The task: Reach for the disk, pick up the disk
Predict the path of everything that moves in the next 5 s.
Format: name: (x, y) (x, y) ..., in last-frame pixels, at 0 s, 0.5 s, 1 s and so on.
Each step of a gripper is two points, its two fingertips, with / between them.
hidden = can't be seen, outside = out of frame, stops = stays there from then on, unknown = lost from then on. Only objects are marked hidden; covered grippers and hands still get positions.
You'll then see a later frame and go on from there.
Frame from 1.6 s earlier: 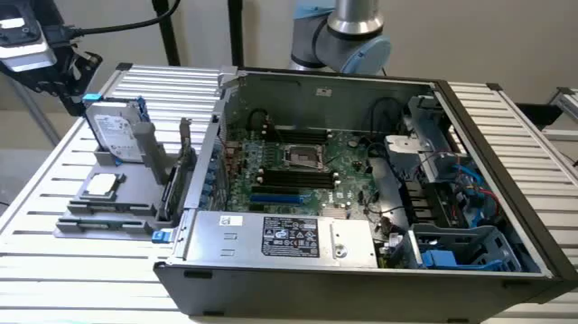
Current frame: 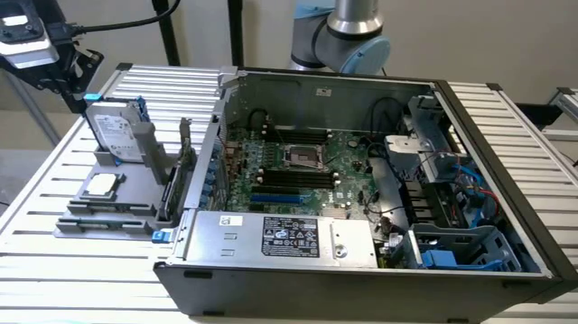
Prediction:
black two-finger gripper: (77, 112)/(81, 111) (81, 103)/(85, 102) (83, 95)/(88, 94) (84, 88)/(88, 87) stops

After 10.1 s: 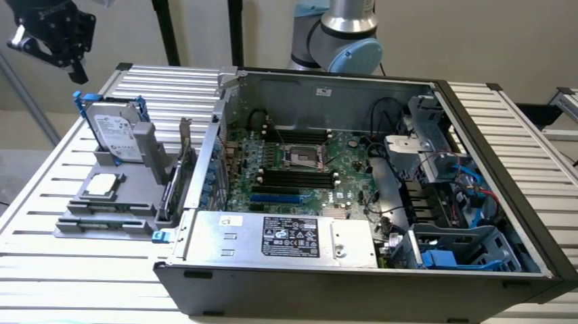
black two-finger gripper: (80, 84)/(84, 82) (80, 83)/(84, 81) (80, 83)/(84, 81) (80, 83)/(84, 81) (80, 83)/(84, 80) (79, 84)/(85, 79) (77, 86)/(86, 76) (75, 87)/(88, 74) (75, 90)/(90, 75) (78, 94)/(92, 79) (81, 99)/(95, 84)

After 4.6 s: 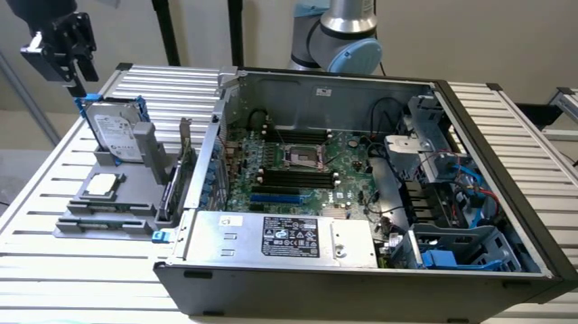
black two-finger gripper: (79, 95)/(93, 80) (81, 100)/(95, 85) (84, 104)/(97, 89) (86, 109)/(99, 94) (89, 113)/(102, 98) (91, 117)/(103, 101) (92, 119)/(104, 104) stops

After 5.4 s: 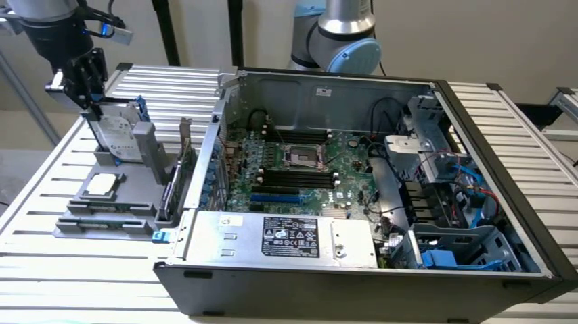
hard disk in blue caddy: (120, 131) (120, 131) (120, 131) (120, 131) (120, 132) (119, 132) (119, 132) (119, 131) (118, 128) (116, 121) (112, 111)
black two-finger gripper: (95, 120)/(102, 110) (95, 119)/(101, 111) (95, 119)/(100, 112) (94, 120)/(100, 113) (94, 122)/(99, 115) (93, 122)/(99, 115) (93, 122)/(98, 115) (92, 121)/(98, 114) (90, 118)/(96, 111) (86, 110)/(92, 102) (82, 99)/(87, 92)

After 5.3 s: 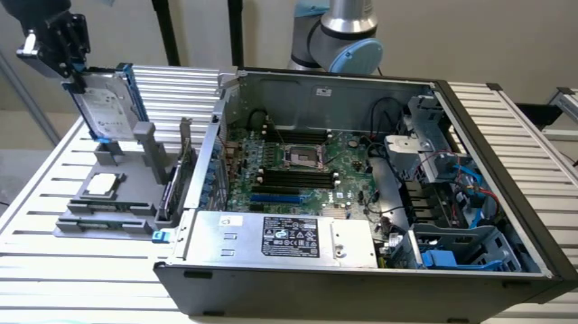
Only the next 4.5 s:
hard disk in blue caddy: (110, 104) (108, 95) (113, 85) (121, 73) (131, 61) (140, 50) (151, 38) (164, 27) (178, 17) (195, 14)
black two-finger gripper: (79, 93)/(84, 86) (75, 82)/(80, 75) (79, 70)/(84, 63) (88, 57)/(93, 50) (97, 43)/(101, 36) (106, 30)/(110, 22) (111, 22)/(116, 14) outside outside outside

